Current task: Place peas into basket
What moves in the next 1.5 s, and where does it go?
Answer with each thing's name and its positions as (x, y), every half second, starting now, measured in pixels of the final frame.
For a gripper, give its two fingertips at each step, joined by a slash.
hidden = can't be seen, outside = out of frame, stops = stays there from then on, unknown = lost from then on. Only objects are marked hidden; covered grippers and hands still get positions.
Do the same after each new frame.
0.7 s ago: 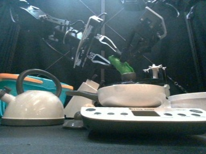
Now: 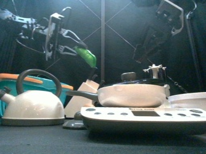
green toy pea pod: (86, 56) (60, 54) (48, 73) hidden
left gripper: (87, 48)/(81, 55) (60, 47)/(56, 53) (50, 67)/(45, 71) (48, 71)/(39, 79)
right gripper: (133, 59)/(140, 63) (133, 61)/(140, 66) (133, 62)/(140, 66) (133, 63)/(141, 67)

